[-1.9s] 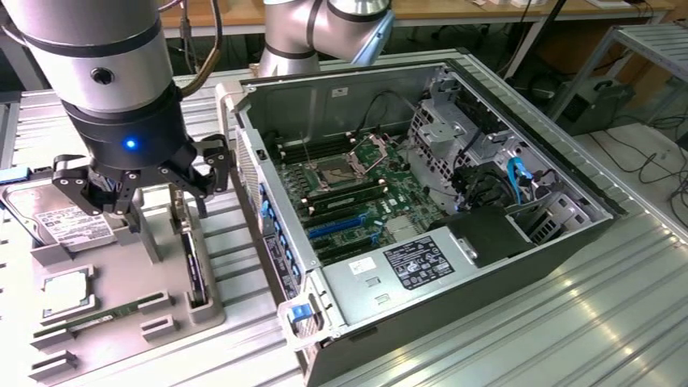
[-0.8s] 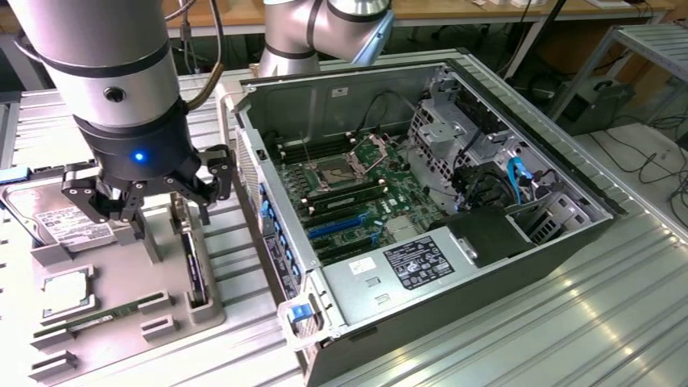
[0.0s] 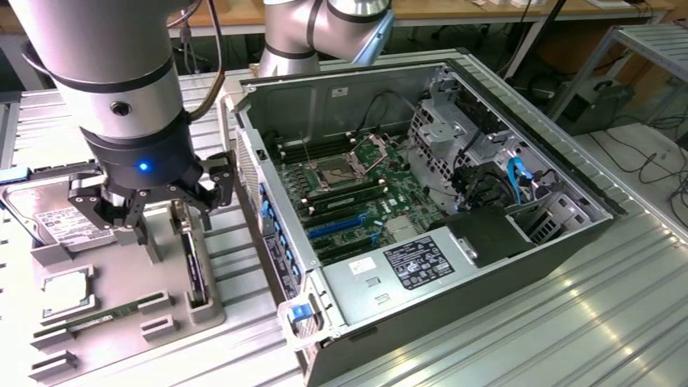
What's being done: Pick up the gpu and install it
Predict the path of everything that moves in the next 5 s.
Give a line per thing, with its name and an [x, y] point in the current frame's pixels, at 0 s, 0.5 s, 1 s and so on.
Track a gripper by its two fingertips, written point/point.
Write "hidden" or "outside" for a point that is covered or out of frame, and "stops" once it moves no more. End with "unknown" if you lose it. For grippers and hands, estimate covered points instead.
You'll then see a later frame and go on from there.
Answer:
gripper: [205, 225]/[147, 237] [205, 227]/[149, 239] [206, 229]/[150, 242] [207, 231]/[151, 243] [207, 235]/[152, 247] [208, 237]/[153, 249] stops

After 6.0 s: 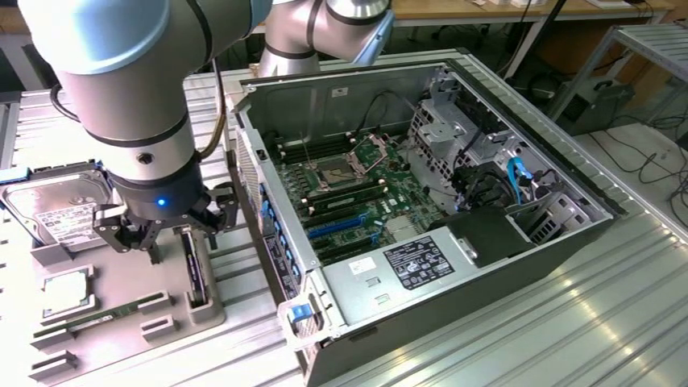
graphics card: [190, 256] [190, 256] [190, 256] [189, 254] [187, 250] [184, 247] [182, 244] [181, 242] [180, 240] stops
gripper: [211, 245]/[159, 257] [211, 247]/[160, 260] [212, 250]/[161, 263] [204, 257]/[173, 265] [194, 252]/[179, 256] [191, 243]/[176, 247] [190, 240]/[175, 244] [190, 238]/[174, 242] [189, 235]/[173, 239] stops

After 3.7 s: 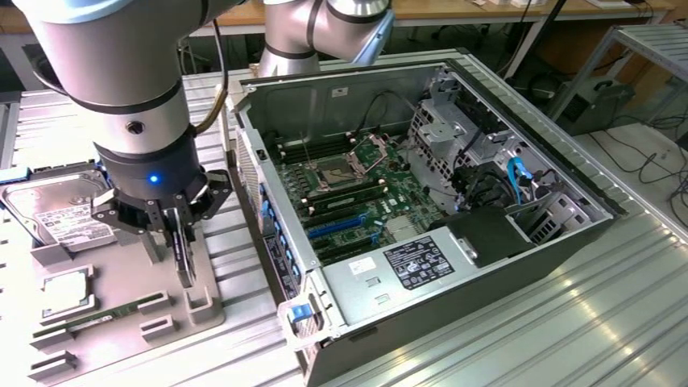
graphics card: [181, 241] [180, 239] [179, 237] [178, 235] [178, 233] [177, 231] [176, 228] [175, 225] [173, 223] [172, 220] [172, 217]
gripper: [189, 237]/[173, 240] [188, 234]/[172, 238] [188, 232]/[172, 236] [187, 230]/[171, 234] [186, 228]/[170, 232] [186, 226]/[169, 230] [185, 224]/[168, 228] [184, 222]/[167, 226] [183, 219]/[166, 223] [182, 216]/[165, 220] [181, 213]/[164, 217]

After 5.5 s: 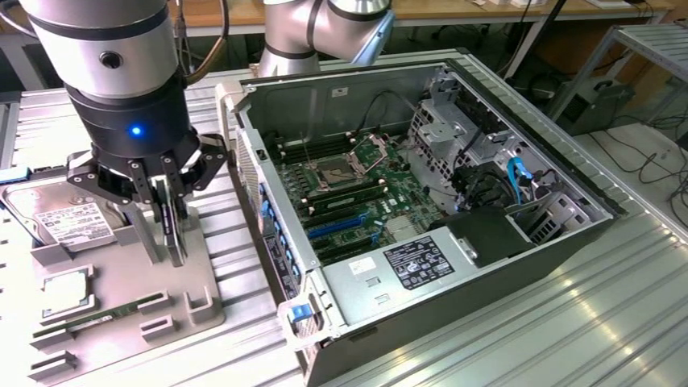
graphics card: [171, 215] [169, 213] [168, 210] [168, 207] [166, 205] [165, 203] [164, 201] [164, 198] [163, 196] [162, 193] [161, 190]
gripper: [180, 211]/[163, 215] [179, 209]/[162, 212] [178, 206]/[161, 210] [178, 204]/[160, 208] [177, 202]/[159, 205] [176, 200]/[158, 203] [175, 197]/[157, 201] [174, 195]/[156, 199] [173, 193]/[155, 196] [172, 190]/[153, 194] [171, 187]/[152, 191]

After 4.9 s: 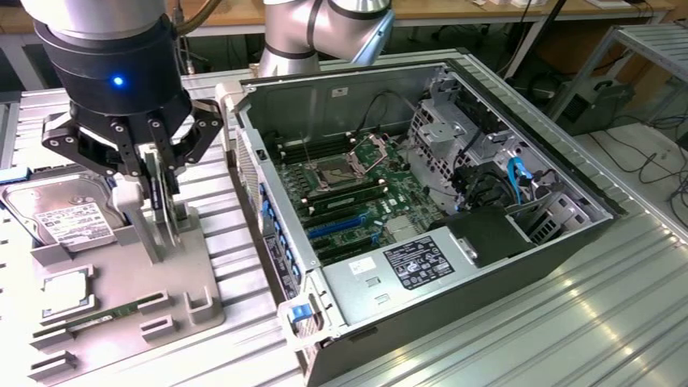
graphics card: [161, 190] [160, 187] [158, 184] [157, 181] [155, 176] [153, 172] [152, 168] [150, 163] [149, 159] [147, 155] [146, 150]
gripper: [171, 188]/[152, 191] [170, 185]/[151, 188] [169, 181]/[149, 185] [168, 178]/[148, 181] [167, 175]/[147, 178] [165, 171]/[145, 174] [164, 166]/[143, 169] [162, 162]/[141, 166] [161, 159]/[139, 162] [159, 155]/[138, 158] [158, 151]/[136, 154]

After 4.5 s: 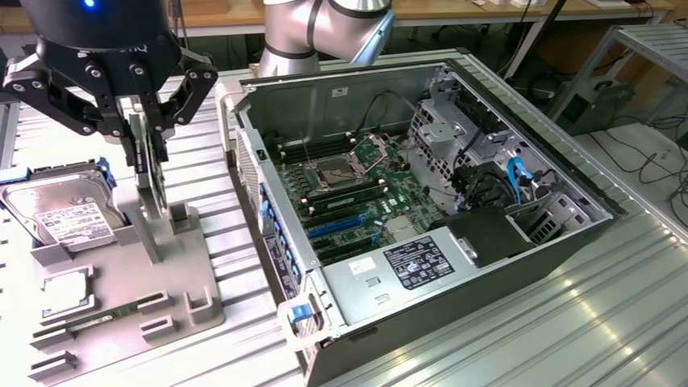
graphics card: [147, 155] [146, 150] [144, 146] [143, 142] [141, 138] [139, 134] [136, 127] [134, 121] stops
gripper: [159, 155]/[138, 158] [158, 151]/[136, 154] [157, 147]/[134, 150] [155, 144]/[133, 146] [154, 139]/[131, 141] [152, 132]/[128, 135] [149, 125]/[125, 128] [147, 118]/[123, 121] stops

